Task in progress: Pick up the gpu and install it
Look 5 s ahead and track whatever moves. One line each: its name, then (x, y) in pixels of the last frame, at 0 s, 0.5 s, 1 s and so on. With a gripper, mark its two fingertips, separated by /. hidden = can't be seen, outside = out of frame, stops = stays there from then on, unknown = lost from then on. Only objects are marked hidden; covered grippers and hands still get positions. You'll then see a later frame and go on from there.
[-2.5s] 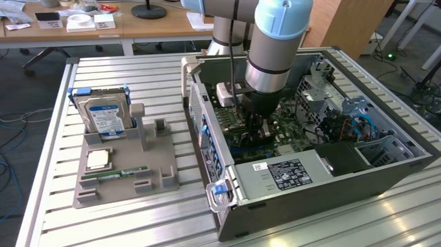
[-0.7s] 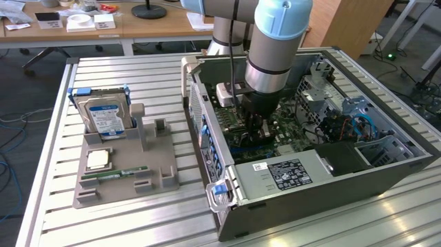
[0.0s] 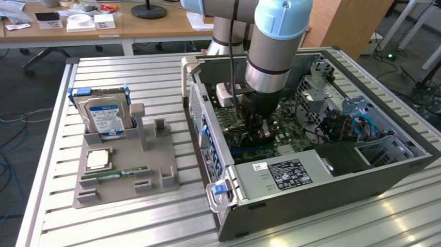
gripper: (248, 138)/(250, 144) (248, 138)/(250, 144) (248, 138)/(250, 144) (246, 135)/(251, 147) (246, 133)/(252, 148) (246, 131)/(253, 147) stops

